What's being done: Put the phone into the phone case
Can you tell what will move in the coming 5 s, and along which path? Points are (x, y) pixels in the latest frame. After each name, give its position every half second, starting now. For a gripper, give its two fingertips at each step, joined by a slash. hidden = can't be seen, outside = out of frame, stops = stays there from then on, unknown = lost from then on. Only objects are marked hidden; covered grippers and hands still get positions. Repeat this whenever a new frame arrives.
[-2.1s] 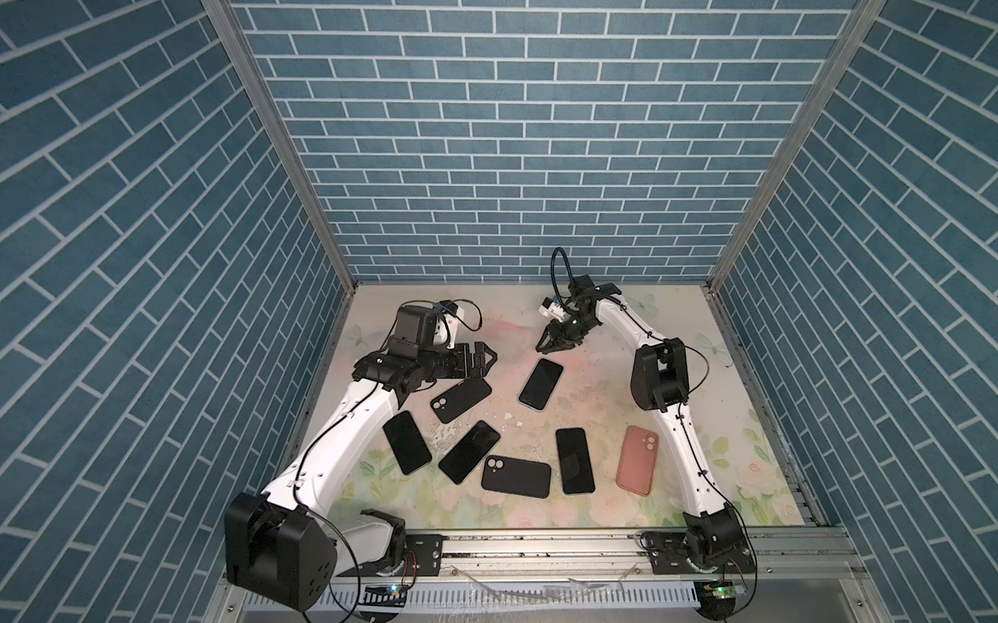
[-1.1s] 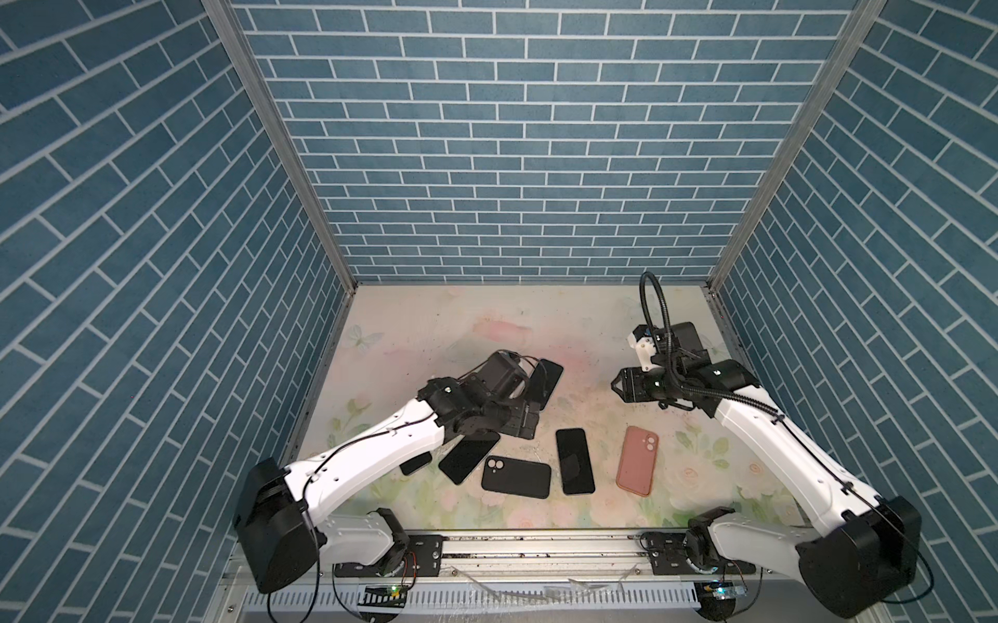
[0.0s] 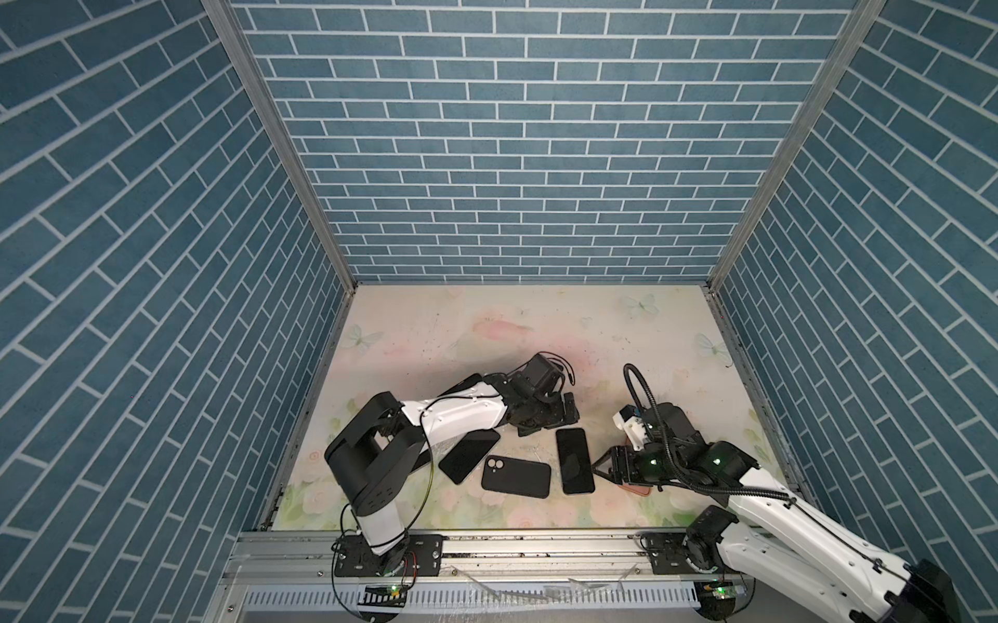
black smartphone: (575, 461) (575, 461) (575, 461) (574, 455) (569, 438) (565, 416) (567, 407) (568, 407) (568, 407) (564, 403) (561, 400)
robot's left gripper: (543, 426)/(579, 417) (540, 415)/(573, 405) (522, 402)/(555, 391) (517, 403)/(551, 391) (506, 405)/(541, 394) (488, 409)/(524, 396) (500, 418)/(535, 403) (542, 432)/(573, 414) (551, 432)/(579, 412) (547, 426)/(576, 407) (529, 420)/(561, 407)
robot's right gripper: (593, 470)/(610, 472) (561, 493)/(582, 492) (556, 493)/(576, 492) (559, 502)/(580, 500) (551, 464)/(571, 466) (531, 419)/(549, 423) (564, 371)/(581, 376) (570, 380)/(588, 386) (567, 378)/(584, 382) (569, 390)/(583, 393) (571, 412)/(584, 414)

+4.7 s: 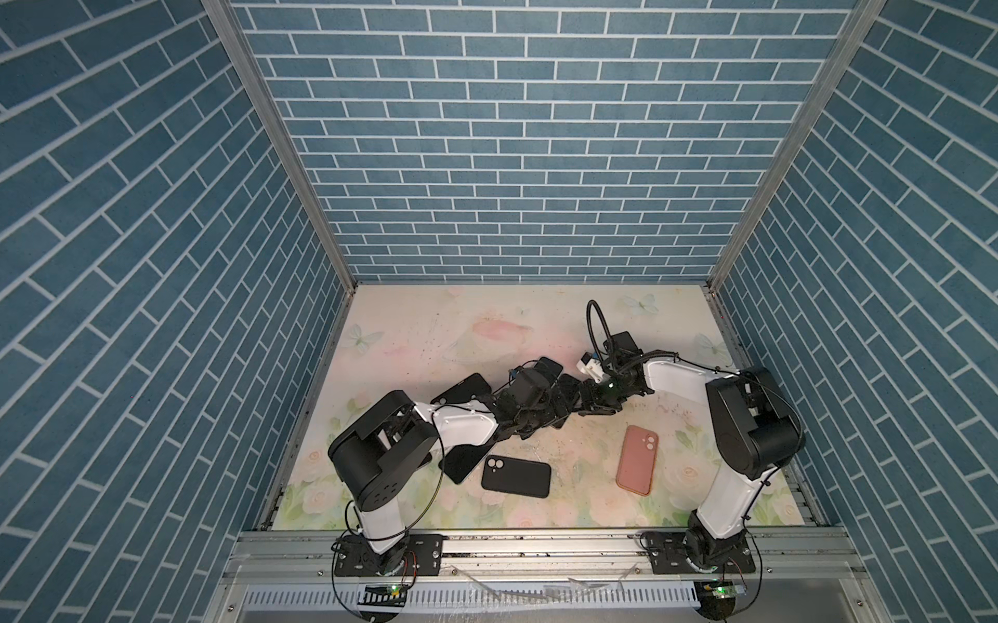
black smartphone: (561, 400) (561, 400) (561, 400) (561, 400) (561, 400) (563, 402) (564, 410) (565, 417) stops
robot's left gripper: (540, 422)/(570, 405) (521, 420)/(553, 408) (514, 419)/(547, 408) (515, 418)/(547, 406) (532, 416)/(559, 398) (540, 418)/(564, 397) (545, 418)/(569, 397) (531, 442)/(562, 422) (548, 448)/(576, 423) (552, 444)/(579, 420) (538, 434)/(566, 413)
robot's right gripper: (568, 409)/(581, 412) (572, 414)/(587, 417) (573, 390)/(591, 393) (571, 383)/(589, 387) (564, 371)/(581, 375) (560, 377)/(574, 379) (560, 393)/(575, 396) (561, 391)/(576, 395) (560, 391)/(575, 395) (562, 391)/(576, 395) (572, 406)/(587, 409)

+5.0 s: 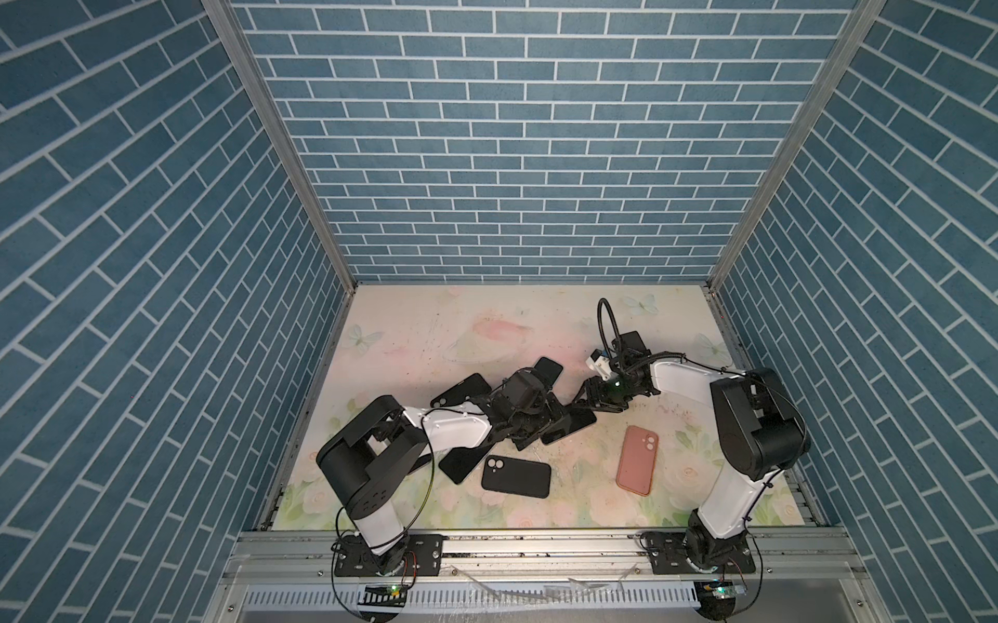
black smartphone: (568, 422) (569, 417) (568, 413) (586, 395) (652, 383) (689, 381) (699, 384) (709, 388) (713, 386) (703, 386) (683, 394)
pink phone case: (638, 461) (638, 461) (638, 461) (638, 461) (638, 461) (637, 462) (634, 463) (632, 464) (613, 445) (594, 435) (579, 431)
robot's left gripper: (538, 434)/(566, 413) (539, 427)/(567, 407) (538, 425)/(566, 407) (514, 423)/(548, 408) (568, 430)/(610, 438) (593, 452)/(624, 468) (604, 453)/(626, 467) (612, 457)/(619, 461) (595, 435)/(597, 437) (582, 419)/(582, 421) (566, 412)/(567, 418)
robot's right gripper: (572, 406)/(587, 409) (571, 404)/(582, 407) (573, 407)/(576, 408) (588, 394)/(590, 394) (649, 373)/(653, 374) (703, 381)/(707, 383) (709, 384)/(713, 385) (713, 381)/(717, 383) (717, 378)/(721, 379) (707, 379)/(711, 381) (687, 388)/(691, 389)

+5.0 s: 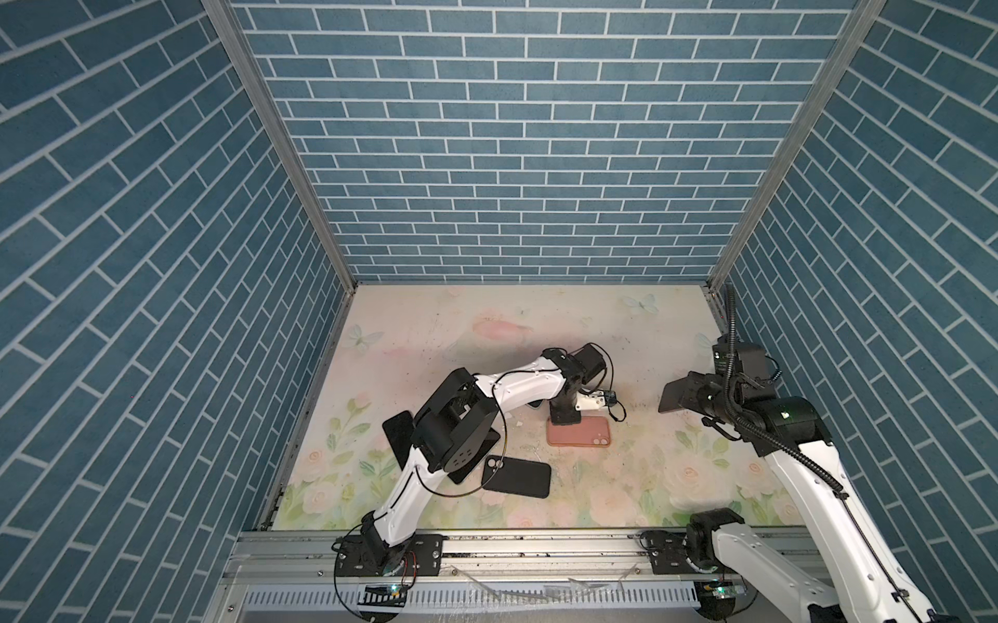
black smartphone: (683, 394) (647, 384) (608, 392) (591, 398) (583, 410) (579, 418) (576, 419) (579, 424) (592, 432) stops
robot's left gripper: (566, 412)/(567, 418) (547, 358)/(559, 386) (495, 364)/(530, 379) (520, 395)/(550, 398) (534, 409)/(563, 409) (539, 420)/(566, 416) (547, 423)/(573, 418) (546, 423)/(573, 417) (546, 423)/(572, 417) (547, 426)/(573, 421) (561, 434)/(582, 431)
robot's right gripper: (687, 388)/(691, 389) (660, 377)/(663, 378) (618, 387)/(621, 388) (597, 392)/(599, 394) (593, 407)/(595, 408) (590, 412)/(592, 413) (588, 417)/(590, 418) (590, 423)/(596, 425) (602, 432)/(621, 437) (615, 426)/(637, 428) (621, 436)/(624, 437)

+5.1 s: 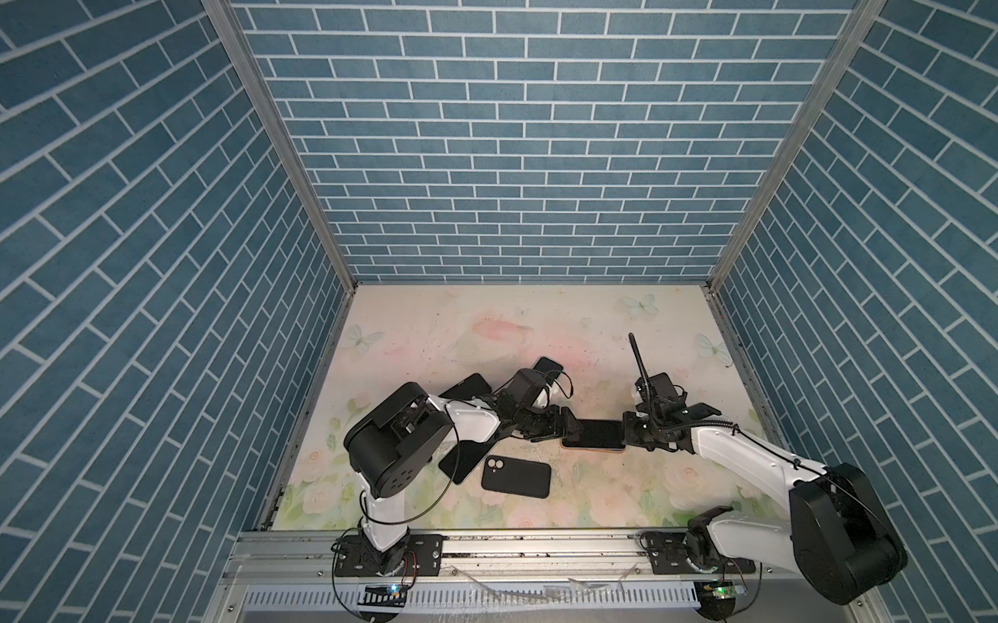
black smartphone: (594, 433) (593, 433) (594, 433) (592, 432) (591, 430) (591, 423) (592, 419) (594, 413) (591, 373) (583, 371) (585, 367)
pink phone case: (594, 435) (593, 435) (594, 435) (592, 434) (591, 432) (591, 425) (592, 421) (594, 414) (591, 373) (583, 371) (585, 367)
robot's left gripper: (562, 433)/(583, 430) (561, 432)/(584, 428) (556, 434)/(582, 431) (555, 434)/(574, 433) (560, 433)/(576, 430) (562, 435)/(578, 432) (562, 436)/(578, 433) (552, 423)/(574, 418) (540, 372)/(561, 369) (563, 364)/(569, 363) (574, 364)/(576, 363)
robot's right gripper: (623, 435)/(623, 435) (616, 432)/(623, 433) (621, 423)/(636, 428) (609, 426)/(629, 434) (600, 422)/(617, 430) (598, 414)/(609, 419) (600, 413)/(605, 416) (604, 406)/(607, 407) (604, 359)/(605, 360) stops

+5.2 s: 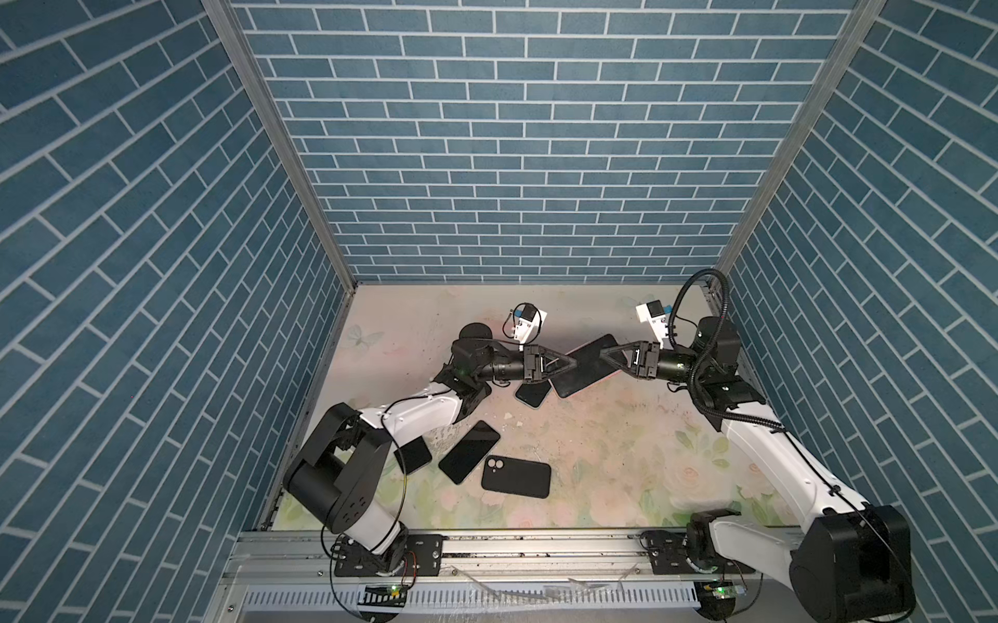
black smartphone: (586, 366) (589, 367) (592, 370) (594, 376) (594, 380) (592, 382) (590, 379) (587, 372) (588, 371) (593, 381) (597, 389)
pink phone case: (586, 366) (589, 367) (592, 370) (594, 376) (594, 380) (592, 382) (590, 379) (587, 372) (588, 371) (593, 381) (597, 389)
robot's left gripper: (575, 364)/(576, 363) (577, 366)/(578, 365) (578, 365)/(579, 365) (580, 372)/(582, 372) (581, 375)/(582, 374) (579, 376)/(580, 375) (579, 372)/(580, 371) (577, 365)/(578, 365) (562, 359)/(575, 356) (478, 336)/(513, 338) (447, 344)/(487, 344)
robot's right gripper: (600, 353)/(601, 354) (598, 340)/(599, 342) (599, 335)/(599, 336) (602, 344)/(604, 345) (607, 347)/(608, 347) (609, 359)/(611, 359) (608, 364)/(612, 365) (609, 370)/(609, 371) (609, 369)/(609, 370) (615, 381)/(617, 383) (611, 384)/(613, 385)

